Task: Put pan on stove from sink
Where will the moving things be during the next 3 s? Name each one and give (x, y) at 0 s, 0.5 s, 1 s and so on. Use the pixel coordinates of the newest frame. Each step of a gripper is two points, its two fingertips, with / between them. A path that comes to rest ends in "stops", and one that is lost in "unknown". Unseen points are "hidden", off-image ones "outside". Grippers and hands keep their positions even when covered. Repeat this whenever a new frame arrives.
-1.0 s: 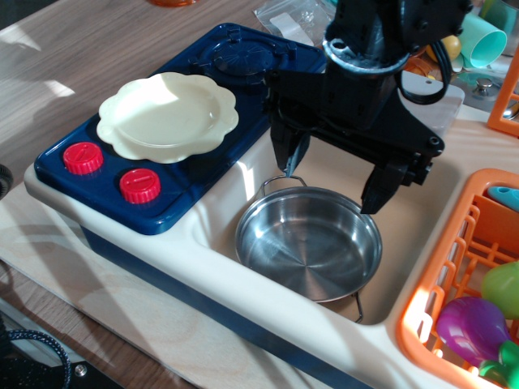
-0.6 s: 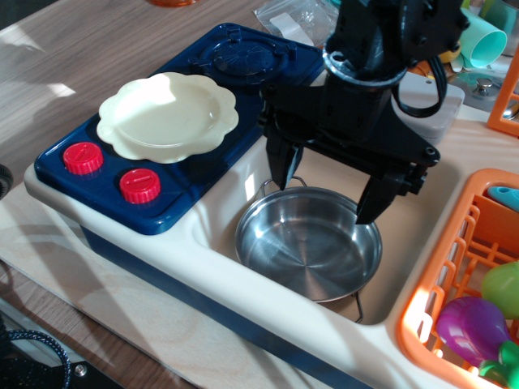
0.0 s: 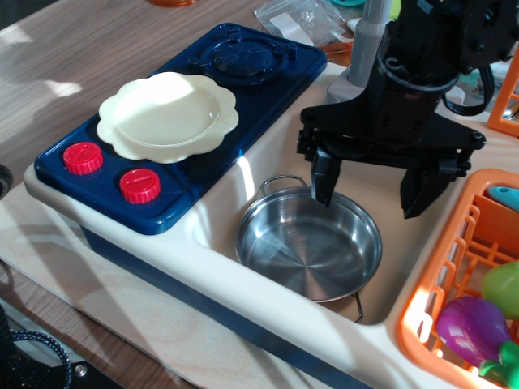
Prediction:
steel pan: (308, 246) (308, 244) (306, 238) (303, 226) (300, 186) (273, 149) (213, 73)
black robot gripper: (326, 207)/(405, 218) (331, 222)/(400, 224) (346, 233)/(387, 233) (360, 233)/(378, 232) (368, 191)/(379, 190) (347, 163)/(360, 161) (274, 91)/(288, 94)

